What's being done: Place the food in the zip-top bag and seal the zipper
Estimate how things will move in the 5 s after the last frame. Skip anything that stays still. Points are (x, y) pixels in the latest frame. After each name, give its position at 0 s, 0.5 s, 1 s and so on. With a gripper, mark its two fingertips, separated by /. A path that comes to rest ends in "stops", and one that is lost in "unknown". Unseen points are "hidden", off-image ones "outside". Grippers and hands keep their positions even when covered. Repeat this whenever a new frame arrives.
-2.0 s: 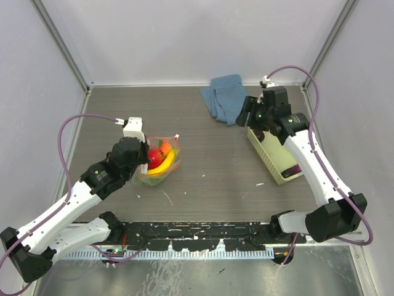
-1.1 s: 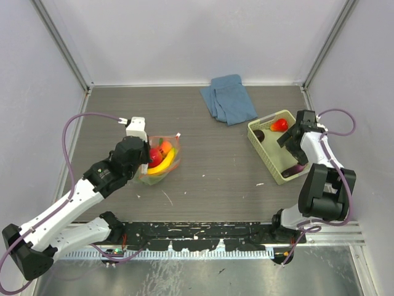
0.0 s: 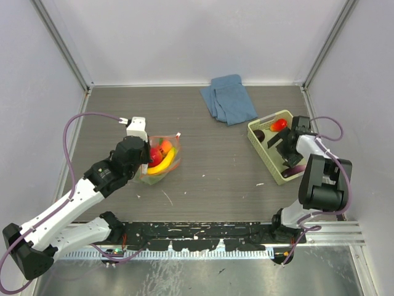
purple eggplant: (294, 170) (295, 170) (294, 171) (291, 169) (289, 161) (290, 156) (287, 146) (248, 130) (208, 140) (189, 153) (174, 165)
robot's right gripper: (270, 148)/(284, 163) (282, 144)/(298, 159) (283, 155)/(300, 168) (280, 160)/(296, 173) (281, 162)/(289, 168) (284, 156)/(291, 163) (280, 144)/(289, 152) (243, 134)/(253, 137) (205, 149)/(215, 147) (183, 166)/(191, 162) (174, 176)/(181, 173)

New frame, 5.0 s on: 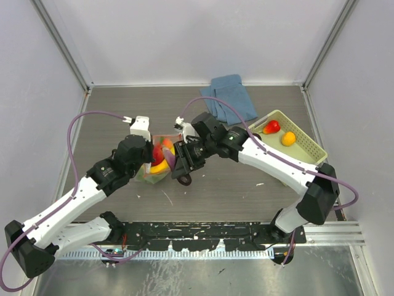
clear zip-top bag: (160, 158) (158, 157) (159, 156) (159, 157) (160, 157) (161, 156) (160, 155) (159, 152) (162, 149) (165, 147) (165, 147)
purple eggplant: (174, 165) (172, 151) (170, 149) (167, 154) (166, 160) (165, 160) (163, 159) (161, 156) (165, 155) (169, 152) (169, 152)
red apple: (156, 156) (158, 155) (161, 157) (160, 156) (159, 155) (157, 154) (156, 153) (154, 149) (158, 149) stops
orange fruit with green leaf: (166, 145) (164, 142) (164, 141) (165, 143) (165, 144) (166, 144) (165, 144) (166, 141) (171, 141) stops
robot's left gripper: (153, 145)/(153, 145) (156, 146)/(157, 147) (159, 148)/(160, 148) (159, 147)/(159, 147) (158, 147)/(158, 147) (156, 146)/(156, 146) (152, 143)/(152, 143) (148, 137)/(148, 137) (152, 133)/(153, 133) (154, 134)/(155, 134) (154, 136)/(154, 136)
robot's right gripper: (173, 177)/(181, 174) (166, 159)/(175, 160) (163, 148)/(171, 152) (161, 145)/(170, 150) (165, 144)/(177, 150) (179, 141)/(196, 141) (228, 126)/(248, 128) (255, 122)/(272, 129) (252, 131)/(266, 138) (250, 136)/(263, 143) (252, 137)/(264, 142)

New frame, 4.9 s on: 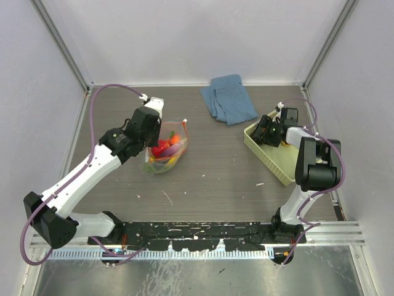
clear zip-top bag: (166, 146) (164, 149) (162, 153) (161, 154) (161, 154) (160, 155) stops
purple eggplant: (170, 151) (167, 154) (164, 158) stops
dark round plum: (258, 139) (263, 136) (236, 129) (212, 133) (187, 138) (167, 141) (167, 143) stops
yellow banana: (169, 158) (165, 161) (163, 165) stops
red apple: (160, 148) (159, 149) (157, 152) (157, 153) (157, 154) (156, 154) (157, 155) (157, 155) (156, 155) stops
robot's right gripper: (252, 137)/(263, 142) (256, 134)/(269, 139) (231, 127)/(246, 127) (196, 139)/(209, 132) (168, 151)/(177, 138) (161, 149)/(171, 139) (162, 143)/(174, 135) (158, 144)/(171, 135) (162, 139)/(176, 129) (176, 138)/(185, 134) (182, 131)/(182, 131)

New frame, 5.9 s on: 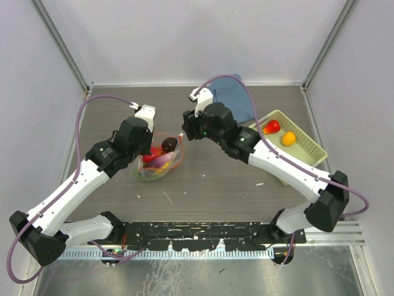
yellow-orange lemon: (288, 139) hidden hidden (288, 139) (288, 139) (286, 138) hidden hidden (190, 131) (170, 142) (163, 145)
robot's right gripper: (184, 126)/(195, 121) (234, 113)/(250, 112) (268, 122)/(287, 129) (284, 132)/(302, 141) (283, 137)/(298, 145) (282, 138)/(294, 145) (256, 126)/(270, 130) (213, 122)/(226, 120) (181, 135)/(192, 126) (163, 149)/(172, 140) (155, 150)/(164, 141)

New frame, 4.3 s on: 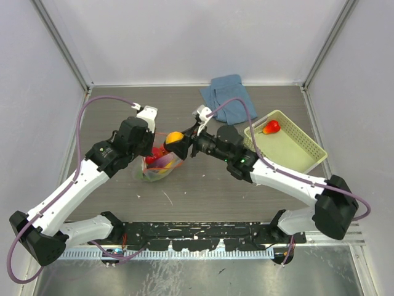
yellow-orange lemon: (175, 140) (165, 144) (161, 146) stops
robot's right gripper: (167, 145)/(176, 135) (156, 149)/(165, 140) (154, 151)/(164, 142) (152, 150)/(164, 140) (159, 145)/(174, 132) (201, 120)/(220, 115) (250, 118)/(268, 124) (270, 124)/(281, 136) (269, 122)/(277, 133) (269, 121)/(275, 130) (271, 127)/(278, 135)

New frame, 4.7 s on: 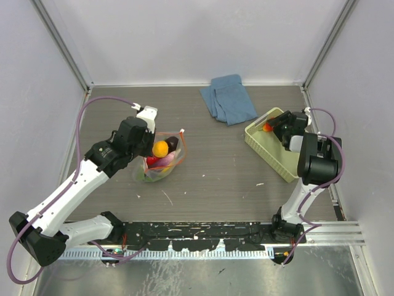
red-orange pear: (270, 125) (270, 121) (257, 118) (219, 119) (192, 127) (171, 138) (164, 147) (160, 156) (158, 162) stops
robot's right gripper: (269, 122)/(275, 130) (272, 124)/(280, 133) (248, 116)/(258, 120) (213, 120)/(223, 119) (183, 132)/(192, 127) (165, 143)/(174, 138) (158, 151)/(166, 147) (156, 157)/(165, 153) (154, 159)/(166, 152) (156, 151)/(170, 141) (179, 139)/(191, 135)

